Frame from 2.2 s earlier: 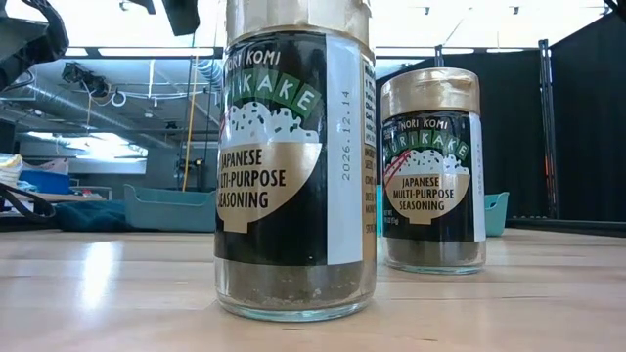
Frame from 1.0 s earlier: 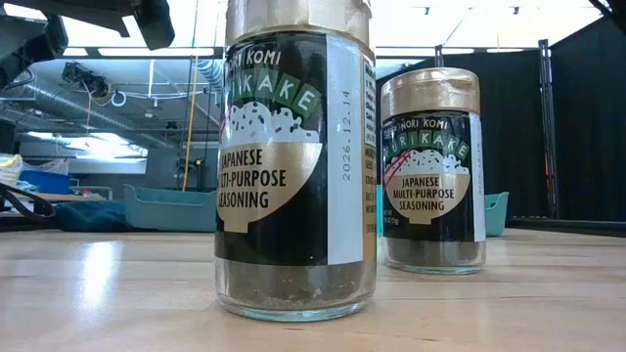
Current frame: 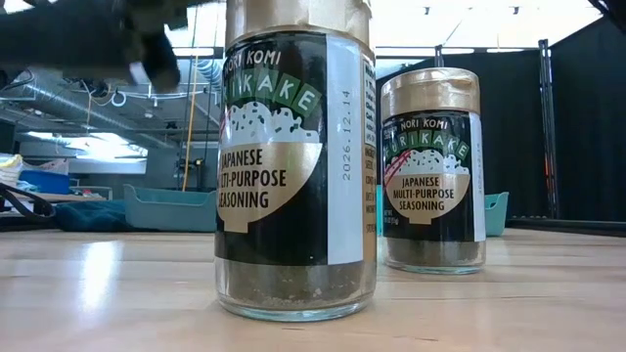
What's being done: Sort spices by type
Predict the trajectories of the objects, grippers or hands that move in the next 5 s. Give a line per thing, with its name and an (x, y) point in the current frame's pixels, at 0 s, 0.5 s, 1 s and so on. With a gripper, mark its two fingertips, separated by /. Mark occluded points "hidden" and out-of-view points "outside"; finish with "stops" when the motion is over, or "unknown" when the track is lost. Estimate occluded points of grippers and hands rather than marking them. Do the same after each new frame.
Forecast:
spice jar with white label: hidden hidden hidden hidden (0, 122) (48, 88) (96, 55) (168, 41) hidden hidden (416, 45)
robot's right gripper: outside outside outside outside outside outside outside outside/(179, 18) (209, 14)/(235, 29) (295, 12)/(314, 22) (389, 15)/(405, 21)

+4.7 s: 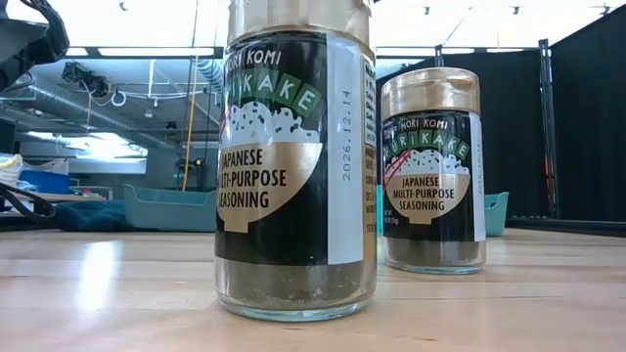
spice jar with white label: hidden (495, 115) (613, 221) hidden hidden hidden hidden hidden hidden (543, 156) (485, 122)
robot's right gripper: (334, 6)/(350, 14) (402, 39)/(416, 44) (430, 21)/(437, 39) outside outside outside outside outside outside (495, 159)/(527, 175) (397, 97)/(420, 110)

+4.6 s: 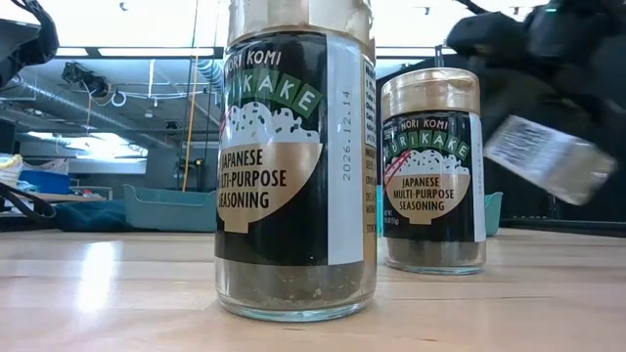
spice jar with white label: (543, 156) (470, 113) (397, 69) (377, 74) hidden hidden hidden hidden hidden hidden hidden
robot's right gripper: (469, 149)/(498, 164) (382, 82)/(404, 95) (356, 31)/(376, 42) (348, 58)/(366, 70) (332, 64)/(344, 78) (334, 70)/(346, 82) (315, 111)/(329, 121) (310, 149)/(325, 157) (308, 170)/(323, 178) (307, 169)/(322, 177) (308, 171)/(327, 182)

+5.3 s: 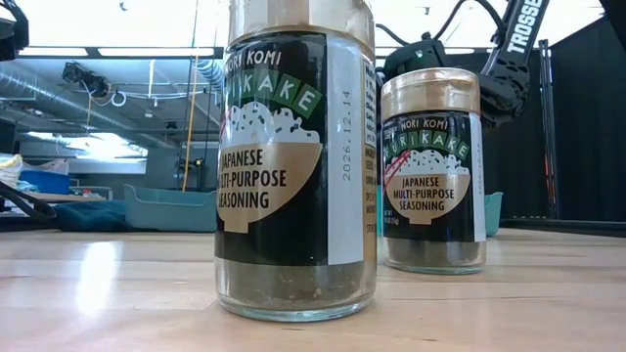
robot's right gripper: (306, 168)/(326, 180) (306, 152)/(328, 165) (326, 44)/(344, 65) outside outside outside/(366, 50) (371, 27)/(386, 84) (388, 27)/(398, 88) outside/(365, 25) outside outside/(355, 14)

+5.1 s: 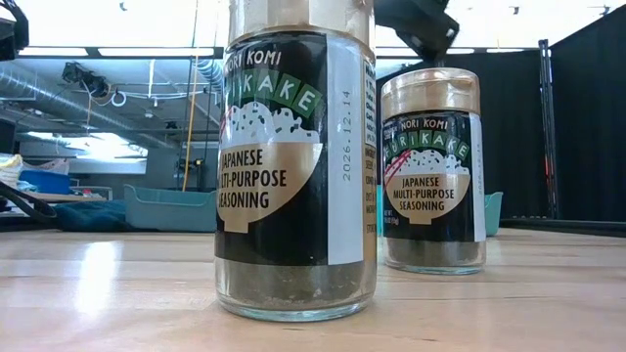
robot's right gripper: outside/(346, 6) outside/(386, 69) outside/(415, 0) outside/(501, 50) (467, 58)/(469, 91) outside/(428, 40) outside/(392, 51) (401, 37)/(392, 91) (397, 53)/(390, 101) (394, 39)/(388, 94) (403, 53)/(391, 103)

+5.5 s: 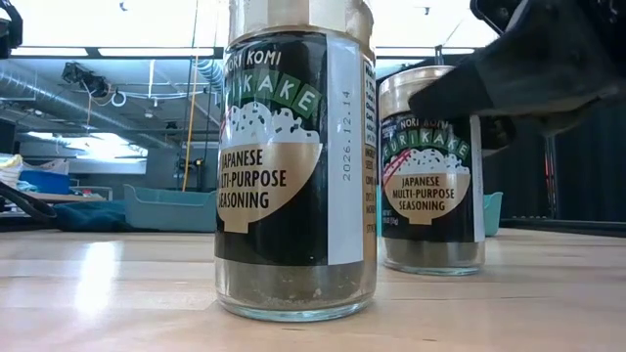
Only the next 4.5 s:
furikake jar with gold lid: (431, 170) (420, 170) (417, 168) hidden hidden hidden hidden hidden (165, 137) (168, 157)
robot's right gripper: (393, 100)/(384, 138) (380, 96)/(376, 134) (364, 100)/(370, 141) (292, 75)/(313, 106) (236, 58)/(260, 78) (233, 54)/(255, 69) (190, 67)/(214, 78) (190, 89)/(212, 100) (143, 103)/(168, 115) (148, 119)/(172, 130)

